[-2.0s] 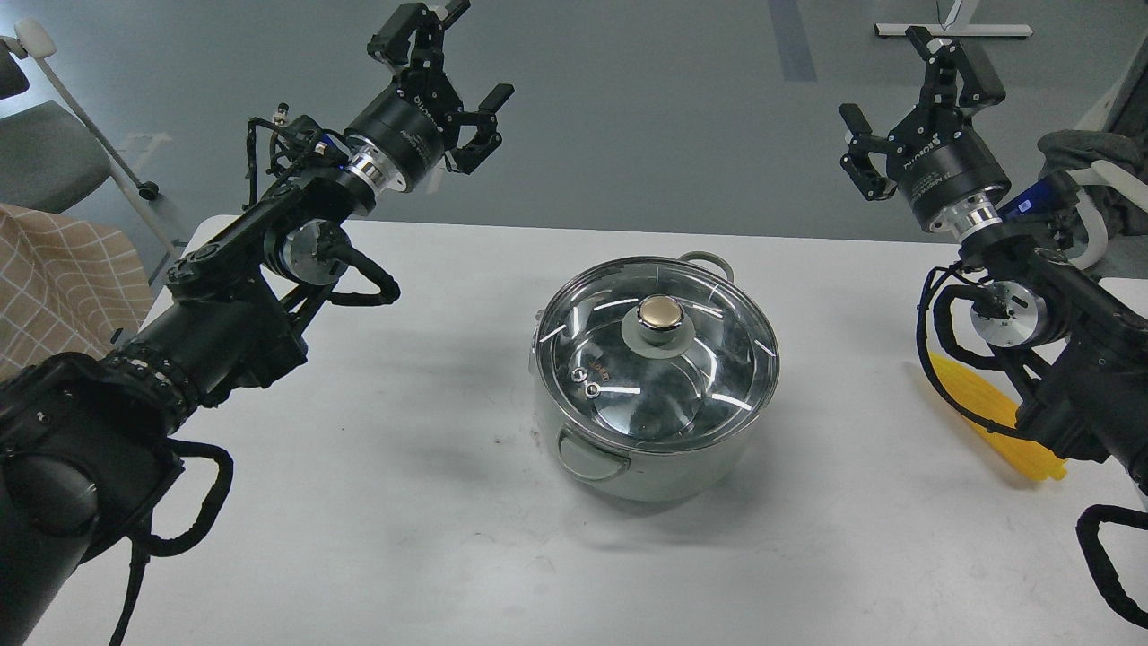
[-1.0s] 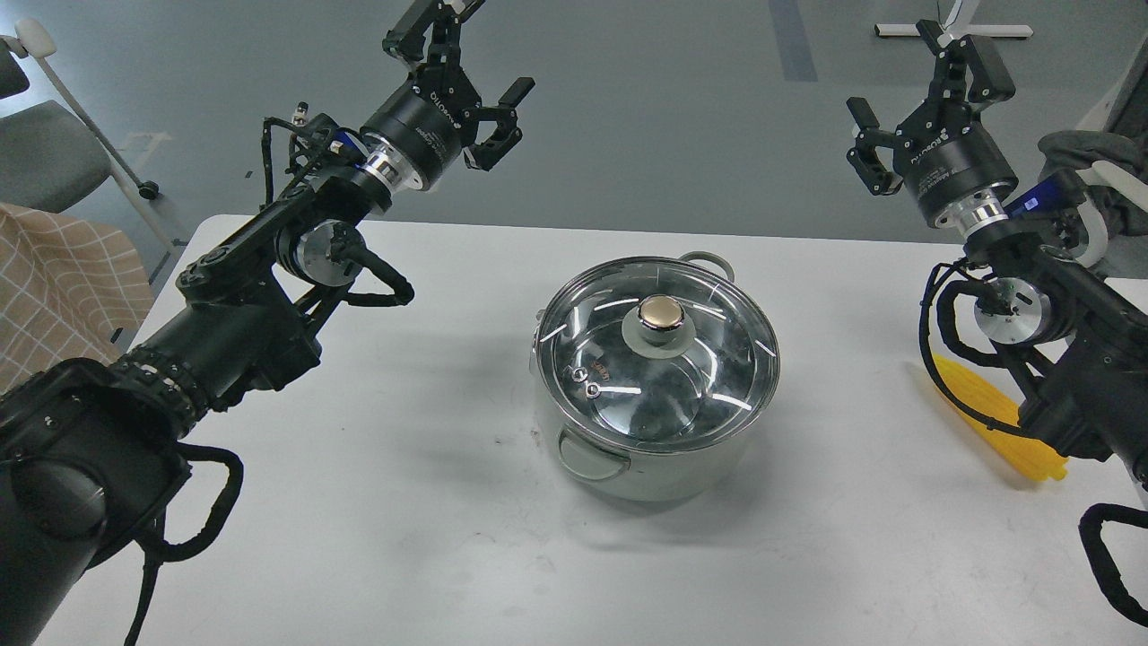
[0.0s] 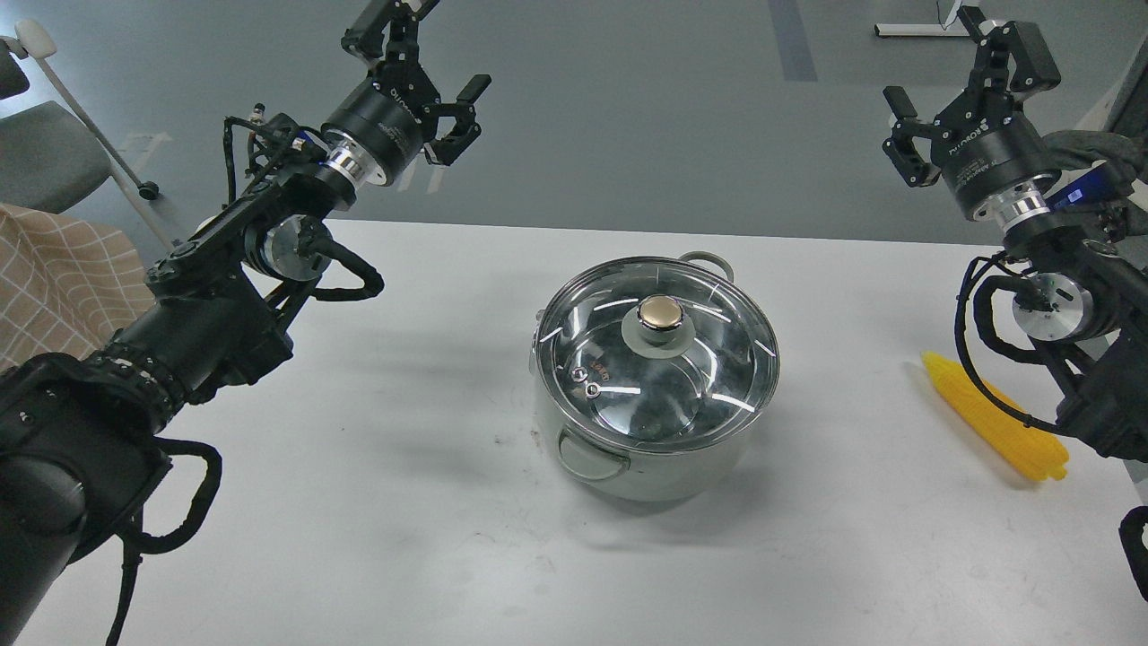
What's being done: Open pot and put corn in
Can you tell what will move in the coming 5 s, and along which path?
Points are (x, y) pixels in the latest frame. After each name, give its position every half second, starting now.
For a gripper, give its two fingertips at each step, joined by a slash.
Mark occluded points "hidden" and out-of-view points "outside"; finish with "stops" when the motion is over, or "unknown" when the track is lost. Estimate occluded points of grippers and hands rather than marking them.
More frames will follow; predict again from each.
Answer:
glass pot lid with gold knob: (658, 353) (658, 353) (658, 353) (658, 353) (658, 353) (658, 353) (658, 353) (661, 351) (622, 291) (389, 227) (269, 365)
robot's left gripper: outside/(477, 73) outside/(467, 48) outside (642, 69)/(591, 33) (697, 303)/(665, 222) (715, 353)/(685, 284) (695, 349)/(671, 300) (684, 327)/(679, 317) (637, 245)/(631, 235) (403, 189)/(395, 180) (276, 338)/(268, 331)
robot's right gripper: (964, 18)/(894, 91) (960, 21)/(890, 93) (971, 20)/(900, 93) (977, 36)/(908, 107) (978, 47)/(910, 117) (978, 60)/(911, 129) (976, 63)/(909, 132) (973, 67)/(906, 134) (974, 65)/(907, 133) (973, 70)/(906, 138) (969, 78)/(904, 145)

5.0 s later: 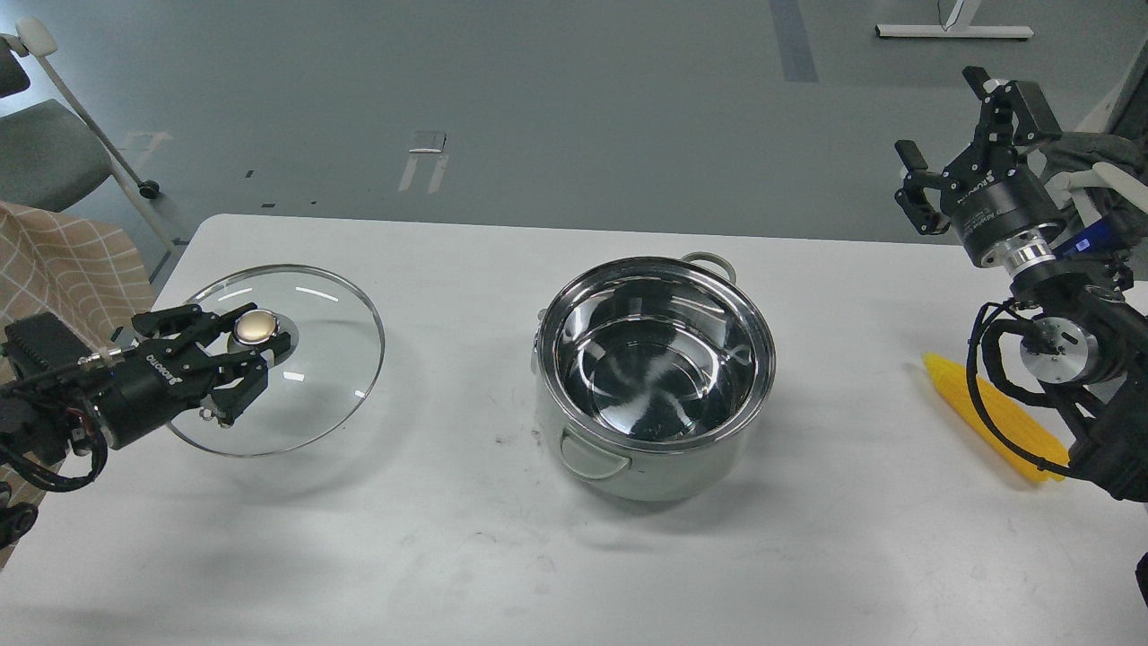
glass pot lid with gold knob: (271, 359) (268, 404) (276, 414) stops
yellow corn cob: (996, 416) (996, 416) (996, 416) (996, 416) (996, 416) (996, 416) (996, 416) (996, 416) (996, 416) (994, 415) (1010, 310)
robot's left gripper: (278, 332)/(270, 325) (277, 379)/(266, 372) (288, 389)/(267, 374) (297, 399)/(261, 373) (297, 390)/(244, 354) (238, 86)/(180, 82) outside outside outside outside/(434, 12) outside/(440, 12)
robot's right gripper: (969, 78)/(904, 145) (967, 82)/(903, 148) (967, 83)/(903, 150) (967, 83)/(903, 150) (967, 83)/(903, 150) (1049, 15)/(976, 91) (1073, 47)/(1084, 104) (1068, 313)/(1144, 296) (1005, 420)/(1070, 395) (986, 437)/(1002, 429) (1002, 370)/(1006, 368)

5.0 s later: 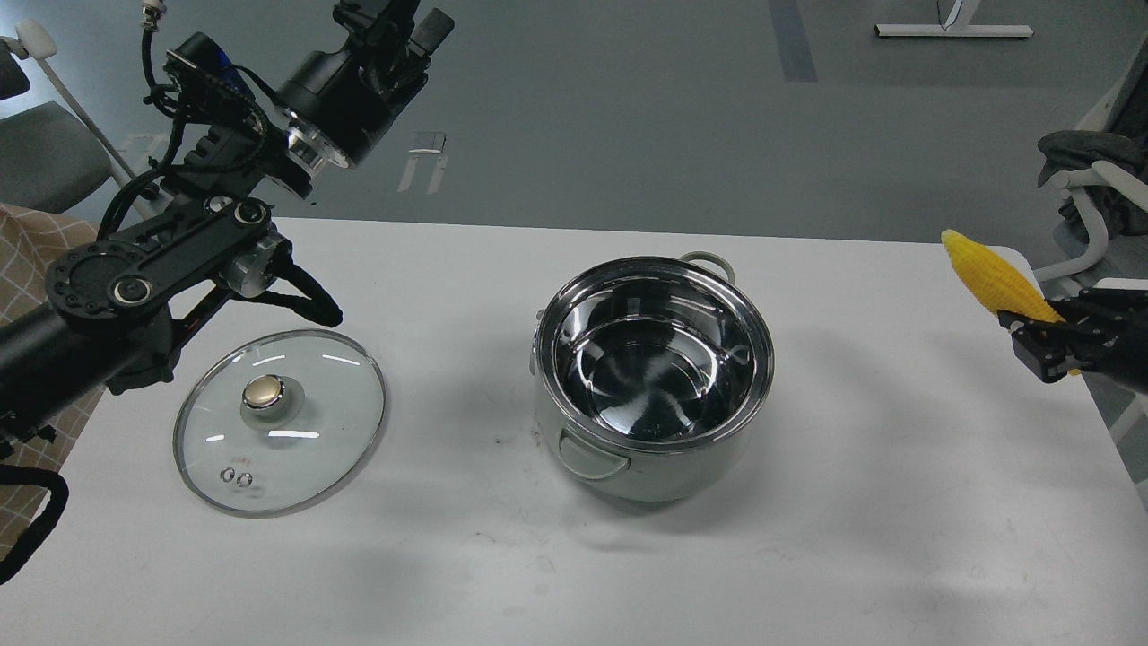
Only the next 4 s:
yellow corn cob: (1012, 300) (867, 121) (688, 217) (631, 317) (643, 336) (649, 342) (656, 368) stops
robot's left gripper: outside/(441, 12) outside/(453, 16) outside/(466, 18) outside/(469, 19) outside/(469, 19) outside/(470, 20) outside/(464, 22) outside/(449, 58) (439, 64)/(471, 134)
robot's right gripper: (1006, 347)/(1010, 344) (888, 155)/(892, 152) (701, 259)/(704, 254) (647, 342)/(650, 335) (656, 369)/(662, 355) (658, 386)/(680, 337) (663, 277)/(706, 230) outside/(853, 37) (906, 49)/(877, 121)

